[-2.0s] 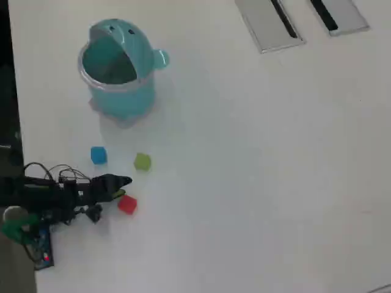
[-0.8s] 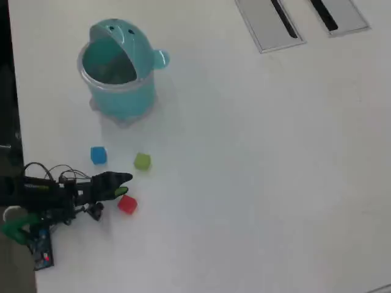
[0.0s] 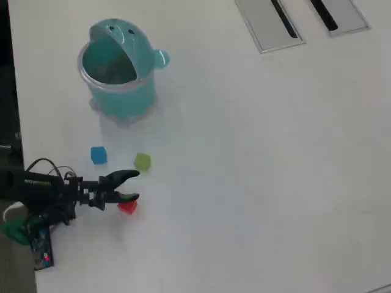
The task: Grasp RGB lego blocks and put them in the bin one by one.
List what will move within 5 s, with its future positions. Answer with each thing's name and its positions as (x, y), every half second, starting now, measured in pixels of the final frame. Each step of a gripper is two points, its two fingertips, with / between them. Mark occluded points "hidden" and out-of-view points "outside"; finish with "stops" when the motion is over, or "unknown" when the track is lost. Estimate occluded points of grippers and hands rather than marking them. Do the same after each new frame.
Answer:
red block: (127, 204) (127, 204) (127, 204) (127, 205) (127, 206) (127, 207) (131, 192) (133, 153) (109, 100) (106, 71) (98, 61)
gripper: (142, 177)/(140, 190) (140, 176)/(140, 189) (134, 191)/(133, 203) (129, 194)/(128, 206) (130, 198)/(129, 210) (131, 204)/(130, 211) (134, 187)/(135, 194) (134, 146)/(137, 153) (111, 91)/(117, 97) (103, 64)/(110, 67) (96, 54)/(103, 57)

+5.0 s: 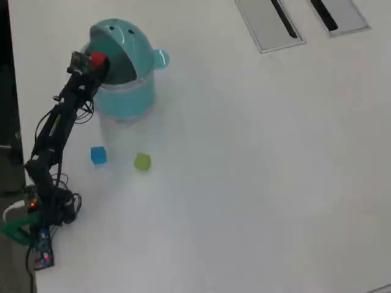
gripper: (96, 54)/(103, 57) (96, 53)/(104, 55) (91, 55)/(104, 56) (111, 87)/(121, 90) (122, 117)/(131, 122) (122, 135)/(131, 140) (125, 147)/(134, 152) (135, 152)/(144, 157) (138, 153)/(146, 159) (136, 156)/(145, 161) (140, 154)/(145, 157)

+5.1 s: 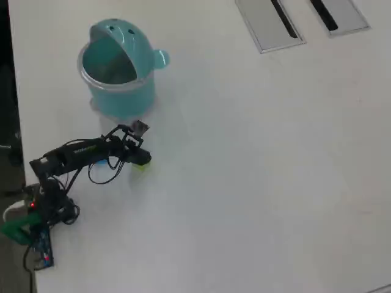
green block: (142, 162) (141, 159) (139, 151) (129, 127) (117, 94) (108, 72) (105, 69) (108, 72) (115, 80) stops
gripper: (140, 154)/(145, 157) (140, 151)/(145, 154) (137, 142)/(142, 145) (126, 107)/(132, 109) (111, 81)/(117, 83) (102, 58)/(109, 59) (99, 56)/(105, 57) (98, 60)/(107, 59) (93, 69)/(103, 70) (91, 91)/(102, 92) (89, 112)/(99, 113)

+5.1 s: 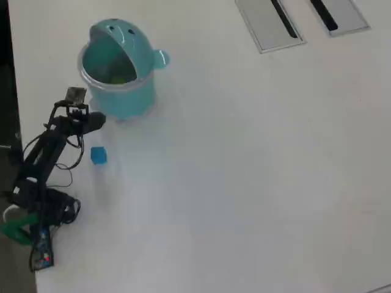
blue block: (98, 155) (98, 155) (98, 155) (98, 155) (98, 155) hidden hidden hidden (92, 56) hidden hidden
gripper: (89, 117)/(99, 118) (86, 140)/(96, 141) (89, 147)/(99, 148) (93, 153)/(103, 154) (96, 155)/(103, 156) (96, 134)/(103, 134) (92, 101)/(99, 102) (80, 65)/(88, 66) (92, 53)/(99, 55) (98, 52)/(105, 53) (93, 47)/(104, 47)

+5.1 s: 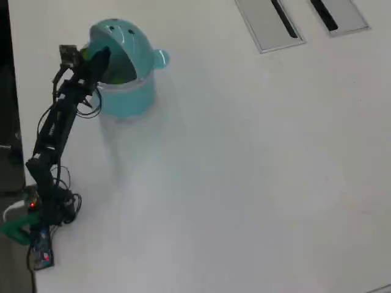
gripper: (91, 45)/(102, 45) (82, 41)/(96, 46) (80, 44)/(95, 53) (75, 57)/(91, 68) (97, 85)/(110, 96) (110, 100)/(120, 110) (130, 133)/(139, 141) (134, 141)/(141, 148) (131, 147)/(137, 154) (123, 158)/(129, 165) (120, 161)/(127, 168)

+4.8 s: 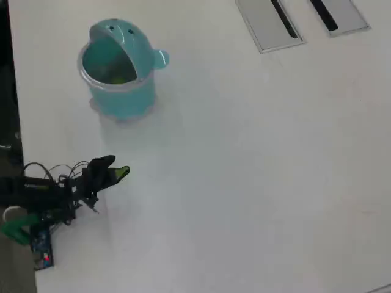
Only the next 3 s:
gripper: (120, 158)/(126, 165) (121, 164)/(128, 171) (132, 172)/(132, 180) (131, 176)/(128, 184) (129, 181)/(124, 189) stops

